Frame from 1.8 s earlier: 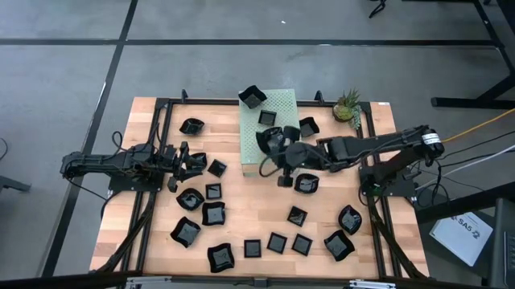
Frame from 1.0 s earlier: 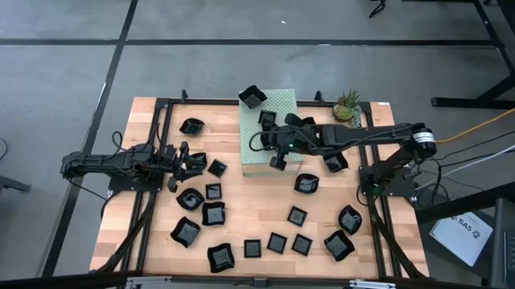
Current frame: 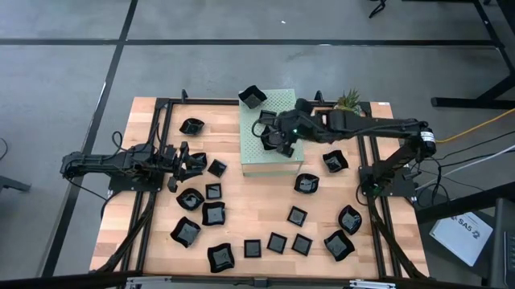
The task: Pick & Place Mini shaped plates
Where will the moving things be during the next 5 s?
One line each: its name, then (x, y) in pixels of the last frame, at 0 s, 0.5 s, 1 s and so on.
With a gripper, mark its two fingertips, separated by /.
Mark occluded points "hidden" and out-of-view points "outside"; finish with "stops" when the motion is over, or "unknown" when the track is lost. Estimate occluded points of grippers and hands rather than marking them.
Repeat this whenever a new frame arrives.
robot's right gripper: (279, 127)/(281, 124) (291, 138)/(291, 138) (282, 145)/(282, 144) (274, 146)/(274, 146) (277, 146)/(277, 146) (297, 158)/(298, 154) (313, 171)/(315, 162) (312, 190)/(312, 180) (314, 196)/(313, 187) (312, 198)/(311, 188) (308, 198)/(308, 194)

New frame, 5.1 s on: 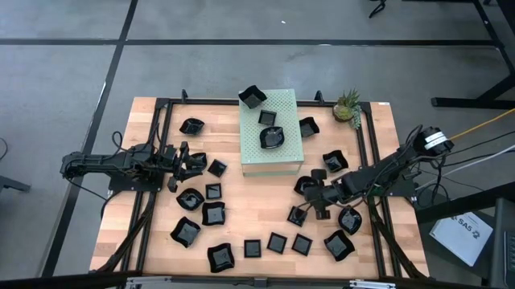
black rounded mini dish: (306, 185) (305, 188) (307, 187) (303, 187) (286, 194) (266, 203) (257, 191) (250, 177) (254, 157) (257, 137) (262, 126)
robot's right gripper: (307, 198)/(307, 195) (307, 198)/(307, 198) (310, 196)/(310, 196) (306, 196)/(306, 196) (292, 203)/(292, 203) (270, 212)/(270, 212) (262, 207)/(262, 207) (256, 185)/(256, 185) (259, 163)/(259, 162) (260, 141)/(260, 141) (267, 133)/(267, 133)

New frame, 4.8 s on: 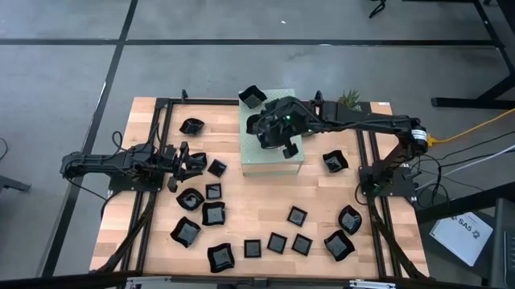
black rounded mini dish: (259, 124) (265, 128) (268, 131) (271, 135) stops
robot's right gripper: (264, 134)/(264, 134) (271, 134)/(271, 133) (275, 137)/(275, 137) (278, 139)/(278, 139) (280, 142)/(279, 140) (278, 147)/(277, 145) (278, 153)/(277, 151) (274, 170)/(273, 168) (269, 195)/(267, 189) (277, 234)/(277, 220) (289, 249)/(288, 237)

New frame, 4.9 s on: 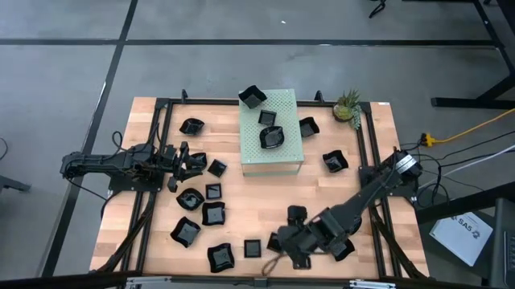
robot's right gripper: (286, 246)/(285, 234) (295, 247)/(294, 236) (291, 254)/(291, 243) (300, 263)/(300, 252) (296, 260)/(298, 250) (298, 266)/(299, 256) (299, 267)/(301, 257) (302, 260)/(305, 250) (299, 261)/(301, 252) (297, 259)/(299, 249) (298, 253)/(299, 248)

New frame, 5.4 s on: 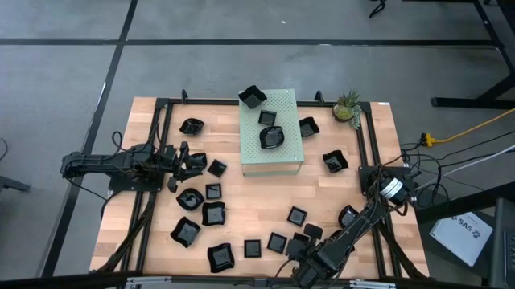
black square mini plate: (300, 243) (300, 245) (299, 250) (299, 253) (291, 257) (268, 242) (238, 196) (242, 151) (251, 128) hidden hidden
robot's right gripper: (298, 250)/(298, 250) (298, 251)/(298, 251) (300, 253)/(300, 253) (300, 255)/(300, 255) (291, 260)/(291, 260) (271, 248)/(271, 248) (243, 201)/(243, 201) (243, 155)/(243, 155) (261, 116)/(261, 116) (265, 112)/(265, 112) (267, 117)/(267, 117)

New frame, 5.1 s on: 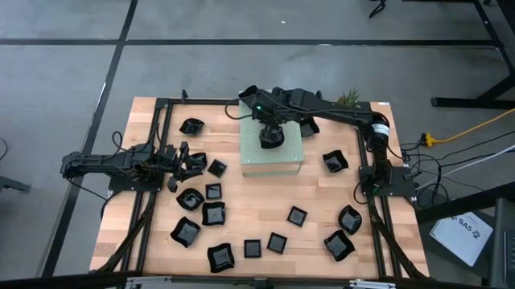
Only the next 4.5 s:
robot's right gripper: (267, 117)/(267, 116) (268, 118)/(269, 116) (268, 121)/(270, 113) (265, 124)/(267, 114) (260, 137)/(262, 127) (254, 163)/(255, 152) (253, 177)/(254, 166) (258, 197)/(258, 185) (286, 236)/(287, 223) (298, 247)/(300, 235)

